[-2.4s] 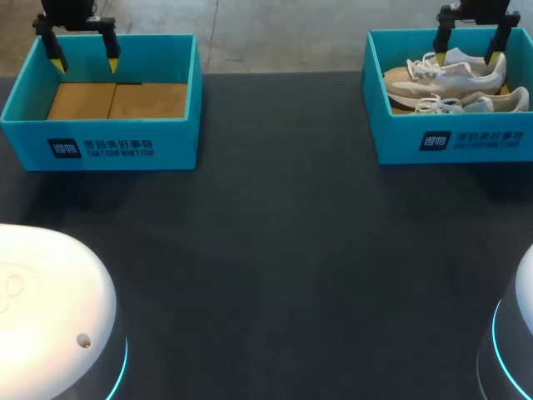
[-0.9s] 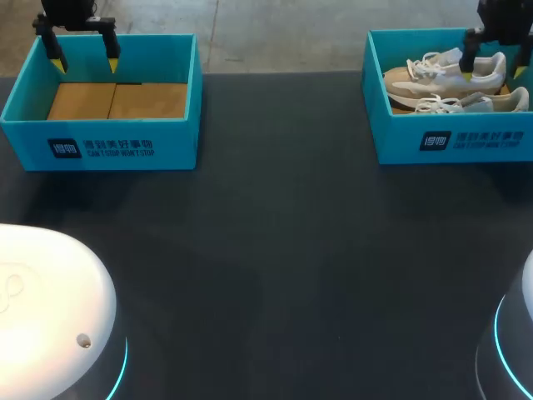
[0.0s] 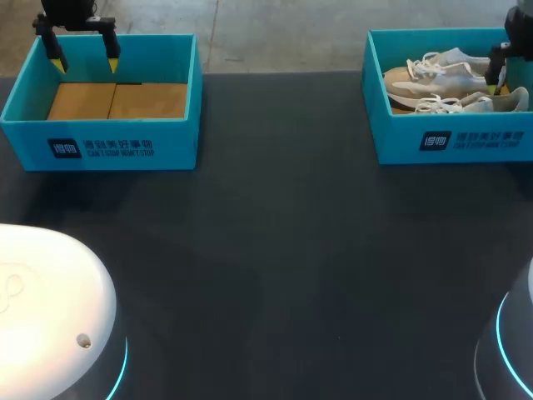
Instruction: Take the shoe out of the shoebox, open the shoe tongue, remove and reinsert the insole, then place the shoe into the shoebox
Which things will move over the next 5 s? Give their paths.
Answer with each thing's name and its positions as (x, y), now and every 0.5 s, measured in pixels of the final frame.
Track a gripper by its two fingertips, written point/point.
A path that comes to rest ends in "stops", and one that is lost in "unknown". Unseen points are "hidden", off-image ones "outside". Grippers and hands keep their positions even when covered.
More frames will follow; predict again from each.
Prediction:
white sneaker: (460, 116) (460, 116) (460, 116) (460, 116) (460, 116) (460, 116) (459, 116) (459, 116) (458, 116) (459, 109) (461, 100)
robot's right gripper: (494, 93)/outside (505, 99)/outside (509, 102)/outside (509, 105)/(531, 104) (511, 110)/(529, 109) (509, 114)/(528, 113) (507, 119)/(527, 119) (512, 121)/(525, 120) (514, 121)/(522, 121) (515, 114)/(521, 114) (521, 102)/(527, 102)

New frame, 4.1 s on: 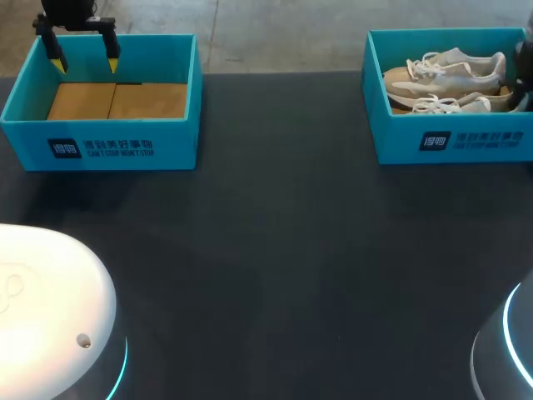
white sneaker: (458, 116) (460, 107) (461, 98) (463, 90) (472, 89) (474, 88) (476, 88) (474, 82) (471, 73) (465, 70) (455, 72)
robot's right gripper: (514, 121)/(522, 121) (516, 112)/(522, 112) (523, 99)/(529, 98) (530, 89)/outside outside outside outside outside outside outside (531, 76)/outside

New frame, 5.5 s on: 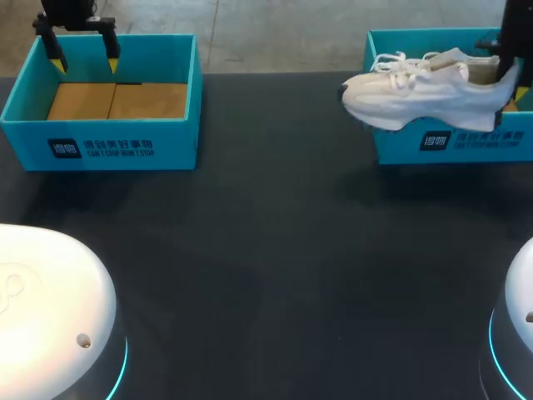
white sneaker: (430, 95) (394, 138) (368, 188) (357, 208) (339, 225) (315, 238) (295, 251) (280, 268) (269, 283) stops
robot's right gripper: (503, 101)/(510, 101) (476, 143)/(483, 144) (454, 189)/(462, 190) (442, 210)/(449, 211) (430, 220)/(437, 220) (393, 233)/(400, 234) (378, 244)/(385, 245) (360, 260)/(367, 261) (349, 271)/(355, 271) (346, 274)/(352, 274) (344, 274)/(350, 274)

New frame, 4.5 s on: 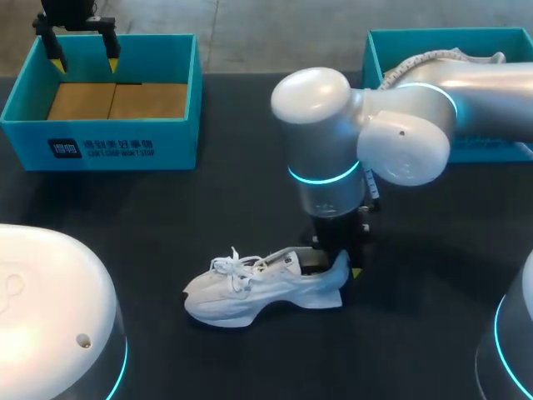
robot's right gripper: (346, 274)/(352, 274) (344, 274)/(350, 274) (342, 273)/(348, 273) (324, 269)/(362, 271) (321, 255)/(369, 259) (329, 241)/(378, 247) (338, 230)/(388, 226) (348, 230)/(391, 212) (354, 230)/(394, 213) (369, 233)/(392, 210) (368, 245)/(379, 214)

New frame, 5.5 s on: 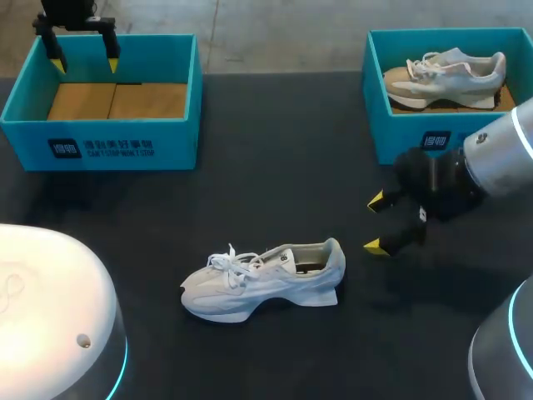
robot's right gripper: (369, 249)/(373, 211) (372, 261)/(372, 221) (373, 267)/(373, 228) (373, 272)/(370, 234) (358, 278)/(354, 241) (347, 286)/(342, 249) (340, 289)/(334, 252) (331, 292)/(324, 255) (324, 292)/(317, 256) (319, 294)/(313, 258) (314, 295)/(308, 258)

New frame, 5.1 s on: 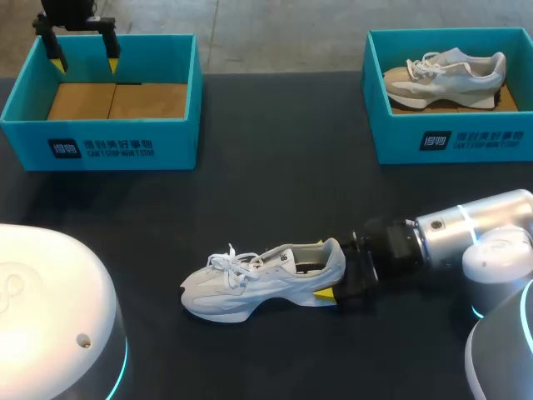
robot's left gripper: (68, 69)/(112, 69) (68, 69)/(112, 69) (68, 69)/(112, 69) (68, 69)/(112, 69) (68, 69)/(112, 69) (68, 69)/(112, 69) (72, 74)/(117, 71) (93, 110)/(142, 111) (118, 145)/(169, 146) (156, 176)/(206, 180) (191, 194)/(241, 201)

